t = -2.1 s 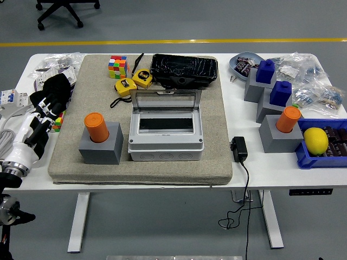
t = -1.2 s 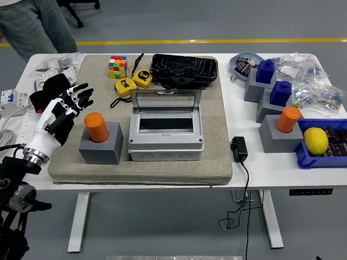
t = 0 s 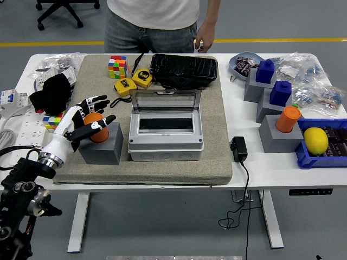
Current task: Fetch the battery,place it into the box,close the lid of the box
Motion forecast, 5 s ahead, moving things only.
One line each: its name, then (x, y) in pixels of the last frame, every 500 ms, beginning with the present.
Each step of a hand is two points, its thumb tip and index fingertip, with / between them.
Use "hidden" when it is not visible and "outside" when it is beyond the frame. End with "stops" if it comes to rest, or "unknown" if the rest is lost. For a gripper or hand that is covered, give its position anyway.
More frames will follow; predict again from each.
orange cylindrical battery: (97, 127) (97, 127) (97, 127) (96, 127) (95, 127) (94, 128) (91, 128) (89, 126) (91, 120) (108, 119) (139, 130)
left robot hand: (114, 116)/(106, 97) (119, 126)/(110, 106) (118, 123)/(108, 107) (119, 124)/(108, 110) (120, 124)/(108, 113) (119, 124)/(106, 117) (117, 121)/(102, 116) (116, 116)/(99, 112) (119, 111)/(102, 106) (141, 117)/(122, 105) (177, 138)/(160, 116)
human hand on the right: (197, 48)/(200, 52) (201, 43)/(202, 48) (196, 41)/(197, 46) (192, 41)/(194, 45) (191, 41)/(193, 45) (187, 40)/(189, 44) (179, 38)/(181, 42) (168, 44)/(169, 50) (158, 70)/(161, 78) (159, 95)/(170, 100) (159, 103)/(171, 106)

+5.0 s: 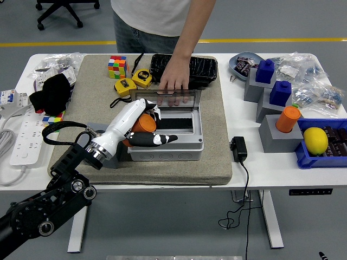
orange cylindrical battery: (139, 130) (151, 126) (152, 120) (154, 117) (152, 116) (153, 117) (154, 118) hidden (166, 129) stops
left robot hand: (177, 138)/(160, 116) (189, 136)/(172, 111) (189, 129)/(173, 106) (191, 127)/(175, 102) (188, 126)/(172, 102) (190, 126)/(174, 103) (192, 126)/(178, 105) (196, 120)/(184, 97) (206, 106)/(192, 81) (197, 105)/(187, 76) (194, 114)/(187, 83)
human hand on the right: (159, 103)/(171, 106) (160, 99)/(170, 104) (160, 97)/(170, 103) (161, 96)/(170, 102) (161, 95)/(170, 102) (161, 95)/(170, 102) (161, 95)/(170, 102) (161, 97)/(170, 102) (159, 100)/(170, 103) (159, 101)/(170, 104) (160, 103)/(171, 105)

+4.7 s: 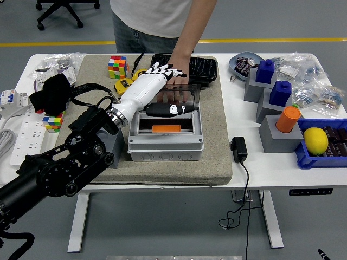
transparent hinged box lid: (165, 97) (165, 99) (166, 107) (167, 116) (168, 123) stops
left robot hand: (195, 108)/(187, 76) (194, 118)/(187, 88) (198, 134)/(193, 103) (200, 148)/(196, 117) (198, 148)/(195, 118) (141, 94)/(143, 75) (36, 54)/(48, 45) (37, 64)/(53, 65) (46, 69)/(61, 70) (53, 71)/(68, 73) (51, 69)/(67, 71)
right robot hand: (315, 259)/(319, 250) (315, 259)/(319, 250) (315, 259)/(319, 250) (315, 259)/(319, 250) (315, 259)/(319, 251) (315, 259)/(318, 252) (316, 259)/(320, 252) (318, 259)/(323, 247) (319, 259)/(324, 252) (320, 259)/(325, 255) outside
human hand on the right: (159, 102)/(170, 104) (160, 103)/(171, 105) (162, 101)/(171, 104) (162, 103)/(172, 106) (161, 106)/(172, 106) (113, 83)/(120, 83) outside outside outside outside outside

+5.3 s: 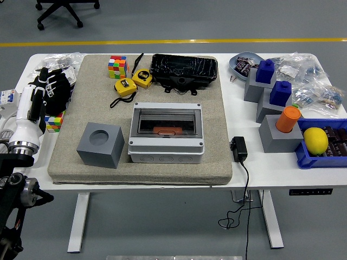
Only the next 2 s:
left robot hand: (44, 68)/(61, 71) (40, 69)/(56, 70) (36, 71)/(47, 68) (36, 71)/(44, 67) (34, 71)/(36, 64)

